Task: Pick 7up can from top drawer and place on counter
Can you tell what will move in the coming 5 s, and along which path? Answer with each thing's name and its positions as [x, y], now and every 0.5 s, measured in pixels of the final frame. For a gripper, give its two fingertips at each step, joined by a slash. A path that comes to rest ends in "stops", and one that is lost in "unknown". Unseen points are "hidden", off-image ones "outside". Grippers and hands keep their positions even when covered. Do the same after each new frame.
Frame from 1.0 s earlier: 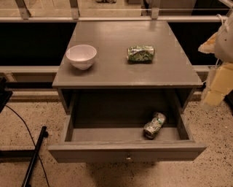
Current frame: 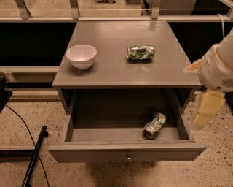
robot gripper with yellow fingers: [184, 71]/[195, 128] [177, 90]/[193, 149] [166, 88]/[188, 143] [156, 88]/[182, 139] [150, 89]/[182, 135] [147, 95]/[183, 134] [142, 110]/[184, 139] [139, 112]/[182, 139] [138, 112]/[181, 137] [140, 111]/[179, 135] [138, 112]/[175, 134]

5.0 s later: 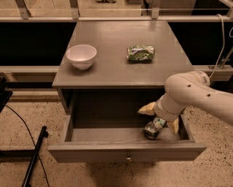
silver and green 7up can: [155, 125] [155, 125] [155, 125] [156, 125] [154, 122] [159, 115] [165, 106] [170, 86] [175, 66] [168, 66] [167, 69]
robot gripper with yellow fingers: [138, 112]/[175, 134] [139, 116]/[172, 136] [142, 121]/[166, 137] [145, 125]/[162, 135] [142, 122]/[159, 133] [147, 114]/[165, 126] [152, 106]/[173, 119] [156, 86]/[177, 98] [160, 66]/[182, 76] [154, 66]/[175, 75] [154, 69]/[174, 78]

